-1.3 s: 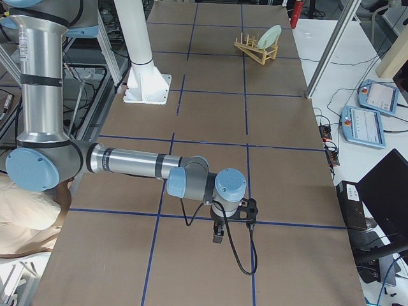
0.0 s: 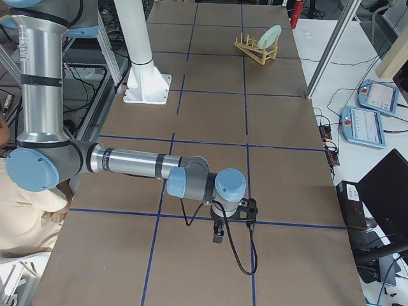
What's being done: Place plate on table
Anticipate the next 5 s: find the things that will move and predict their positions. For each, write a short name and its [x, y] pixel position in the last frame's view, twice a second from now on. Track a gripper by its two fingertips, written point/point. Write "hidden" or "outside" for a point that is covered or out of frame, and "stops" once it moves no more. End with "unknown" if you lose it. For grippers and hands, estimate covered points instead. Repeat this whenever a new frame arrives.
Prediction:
pale green plate: [269, 37] [269, 37] [269, 37] [269, 37] [269, 36] [269, 36] [269, 26] [266, 19] [255, 24] [230, 49] [217, 62]
right gripper: outside outside [271, 15]/[280, 11] [272, 17]/[280, 13] [274, 21]/[279, 18] [276, 24]/[279, 23] [277, 16]/[280, 15] [275, 9]/[277, 8] [266, 16]/[268, 15] [241, 45]/[243, 46] [227, 59]/[231, 62]

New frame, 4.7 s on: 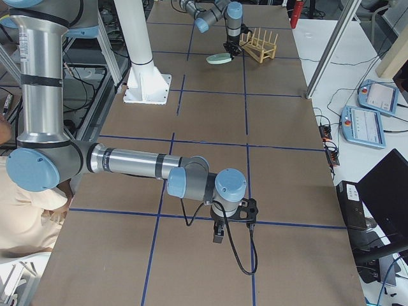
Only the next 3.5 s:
pale green plate: [219, 59] [216, 64] [215, 66] stops

